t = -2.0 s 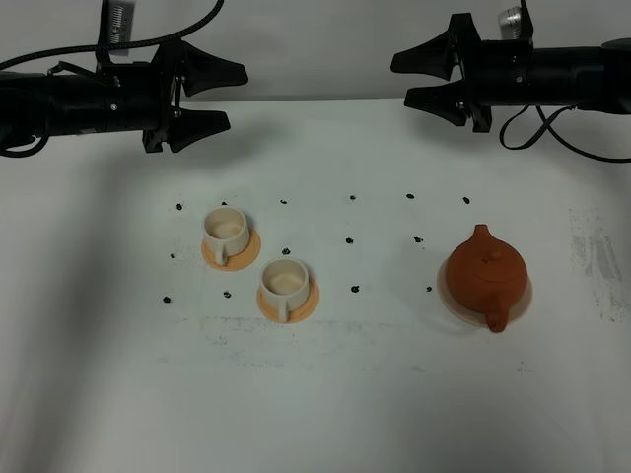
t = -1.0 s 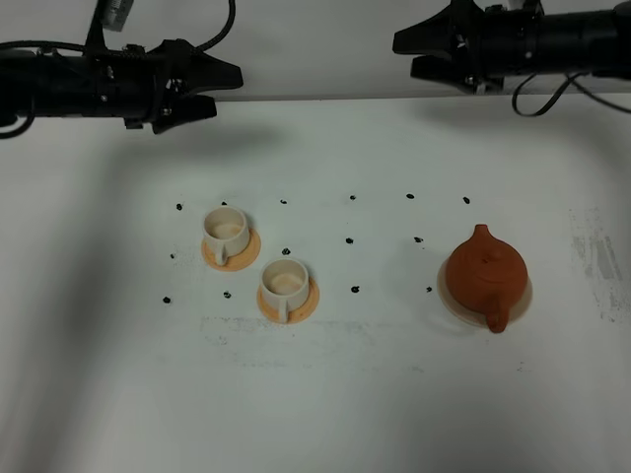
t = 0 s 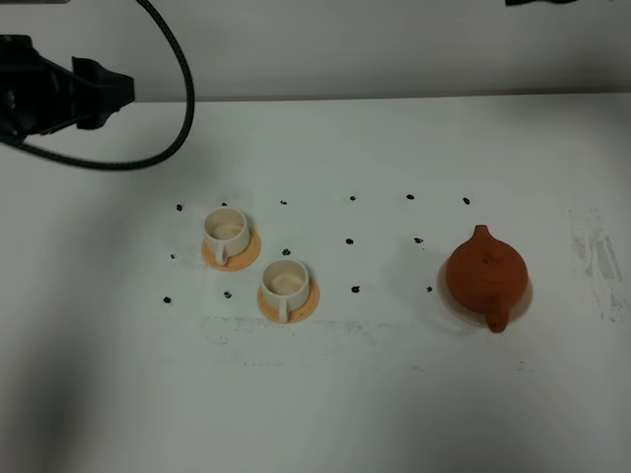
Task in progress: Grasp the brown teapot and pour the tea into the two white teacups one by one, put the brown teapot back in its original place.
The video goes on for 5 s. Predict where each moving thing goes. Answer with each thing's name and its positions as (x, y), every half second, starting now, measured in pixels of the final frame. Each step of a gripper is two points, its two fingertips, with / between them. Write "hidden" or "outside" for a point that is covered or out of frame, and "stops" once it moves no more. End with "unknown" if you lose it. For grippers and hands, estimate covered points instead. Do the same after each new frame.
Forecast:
left gripper: (133, 87)/(115, 102) (95, 118)/(77, 150) outside outside outside outside outside outside outside outside outside
right gripper: outside outside (514, 27)/(520, 44) (505, 84)/(519, 106) (498, 130)/(511, 153) (482, 156)/(491, 183) (471, 156)/(481, 180) (470, 171)/(488, 196) (511, 200)/(526, 235) (512, 235)/(524, 266) (494, 270)/(516, 291)

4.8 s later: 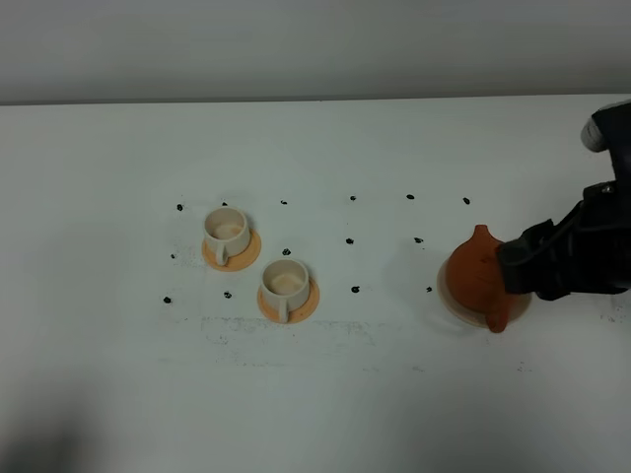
right gripper: (500, 253)/(510, 282) (488, 286)/(522, 300) (476, 268)/(508, 282) (499, 259)/(530, 275) (489, 259)/(521, 276) (477, 265)/(508, 284) (465, 270)/(496, 292) (461, 275)/(492, 299) (458, 281)/(490, 305) (456, 290)/(494, 312) (457, 297)/(498, 316)

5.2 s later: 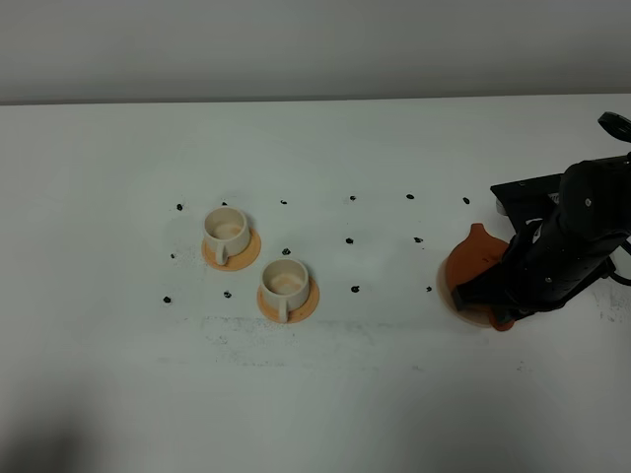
brown teapot: (485, 274) (484, 266) (493, 264) (481, 234) (430, 217) (389, 214) (355, 232) (347, 244) (343, 252) (342, 255) (341, 257)
right gripper: (457, 298)/(498, 316) (464, 287)/(503, 301) (477, 293)/(515, 301) (471, 283)/(505, 273) (431, 283)/(455, 258) (399, 286)/(419, 250) (382, 284)/(392, 254) (380, 282)/(388, 260) (381, 276)/(387, 261) (382, 272)/(387, 259) (384, 269)/(387, 256)

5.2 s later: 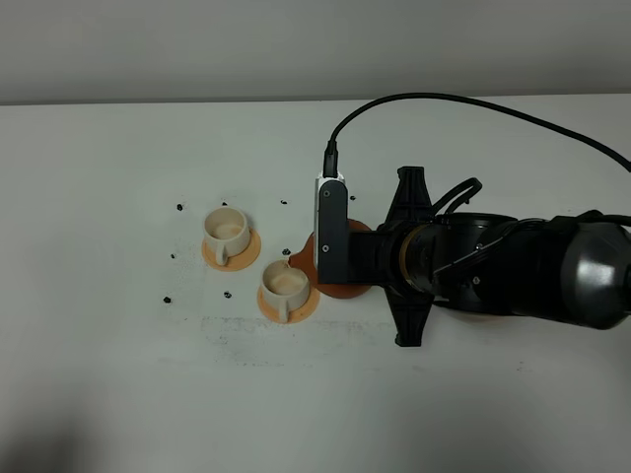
brown teapot: (341, 258) (343, 256) (344, 253) (345, 250) (345, 247) (344, 245) (342, 243) (342, 241) (342, 239) stops
right gripper: (385, 267)/(387, 255) (385, 260)/(387, 249) (385, 254)/(387, 244) (385, 249)/(387, 239) (384, 244)/(386, 234) (383, 242)/(385, 232) (380, 239)/(382, 229) (380, 236)/(382, 226) stops

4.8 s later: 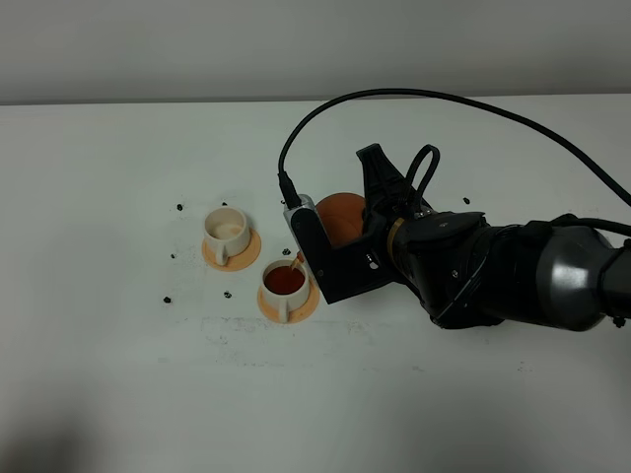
brown teapot: (342, 236) (341, 234) (341, 232) (353, 247) (374, 273) (376, 268) (362, 240) (333, 201) (306, 193) (294, 194) (282, 195)
right gripper: (380, 230)/(382, 220) (382, 234)/(384, 224) (384, 239)/(387, 228) (395, 261)/(399, 250) (411, 296)/(417, 285) (411, 293)/(417, 282) (396, 262)/(401, 251) (366, 219)/(371, 208) (342, 205)/(346, 194) (331, 201)/(334, 191) (320, 197)/(321, 187)

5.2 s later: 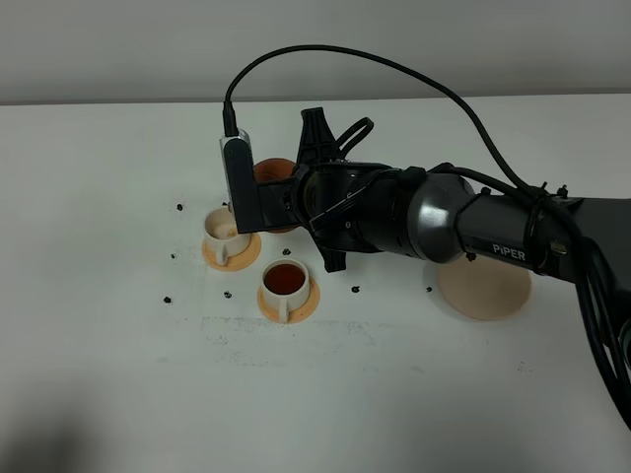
brown teapot: (276, 195) (273, 189) (271, 188) (267, 194) (267, 190) (268, 186) (267, 183) (266, 180) (265, 179) (262, 180) (259, 180)
right gripper: (314, 195)/(315, 185) (310, 185)/(311, 175) (307, 181)/(307, 171) (300, 185)/(300, 175) (299, 180)/(298, 170) (300, 175)/(299, 165) (298, 171)/(297, 162) (297, 168)/(295, 158) (296, 167)/(294, 157) (292, 166)/(289, 156) (288, 166)/(285, 156)

